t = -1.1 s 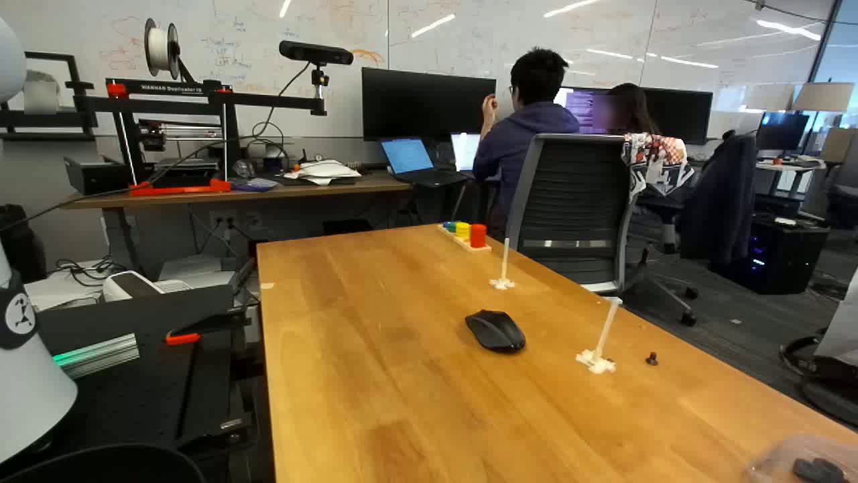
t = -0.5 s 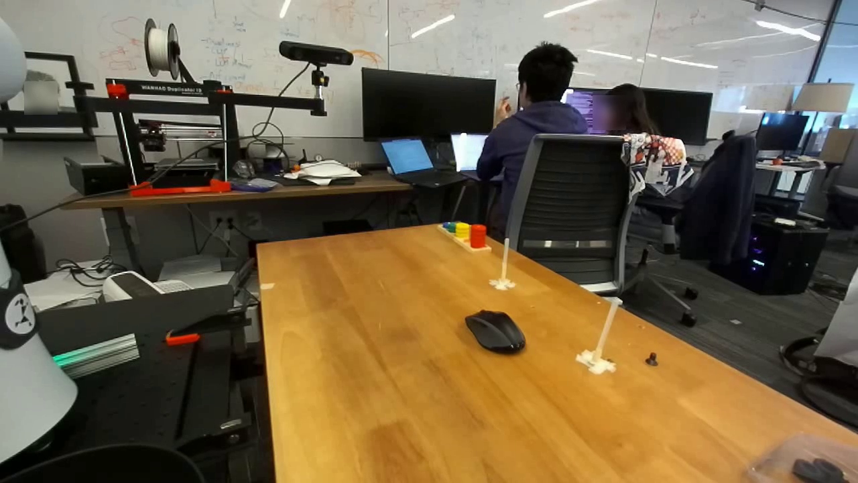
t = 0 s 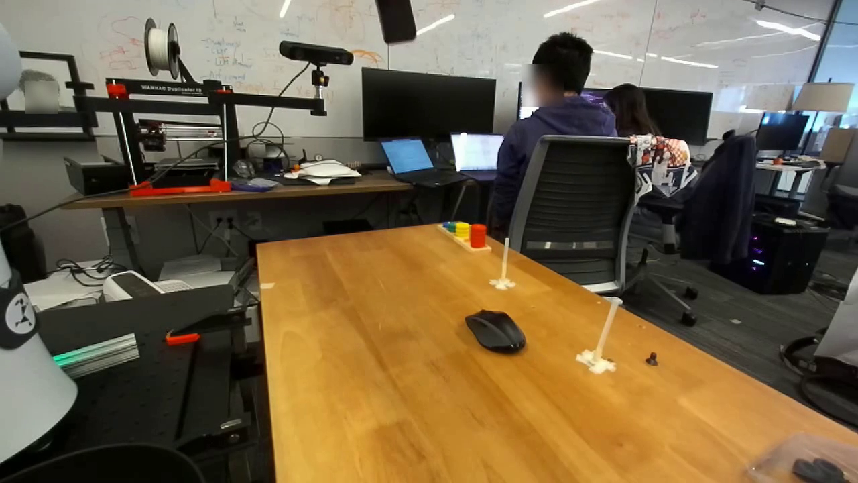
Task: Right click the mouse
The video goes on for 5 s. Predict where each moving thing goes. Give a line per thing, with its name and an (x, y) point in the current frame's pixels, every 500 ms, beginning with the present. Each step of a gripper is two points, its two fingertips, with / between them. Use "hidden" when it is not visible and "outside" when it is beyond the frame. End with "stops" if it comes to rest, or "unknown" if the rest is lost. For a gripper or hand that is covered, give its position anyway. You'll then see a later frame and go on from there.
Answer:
gripper: outside/(402, 36) (434, 169)/(400, 176) (430, 186)/(397, 190) (428, 237)/(399, 226) (454, 259)/(423, 246) (464, 277)/(445, 270) (480, 277)/(479, 277) (495, 274)/(495, 274) (489, 293)/(489, 293) (490, 300)/(490, 300) (494, 308)/(494, 308)

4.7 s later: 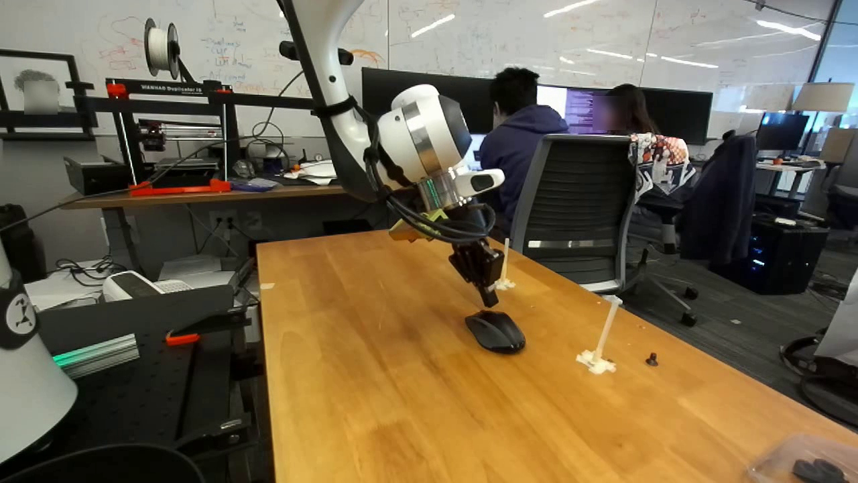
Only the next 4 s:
gripper: (492, 304)/(492, 304) (494, 309)/(494, 309) (493, 307)/(493, 307) (493, 280)/(493, 280) (464, 259)/(464, 259) (437, 221)/(437, 221) (409, 183)/(408, 182) (415, 164)/(390, 161) (406, 139)/(364, 135)

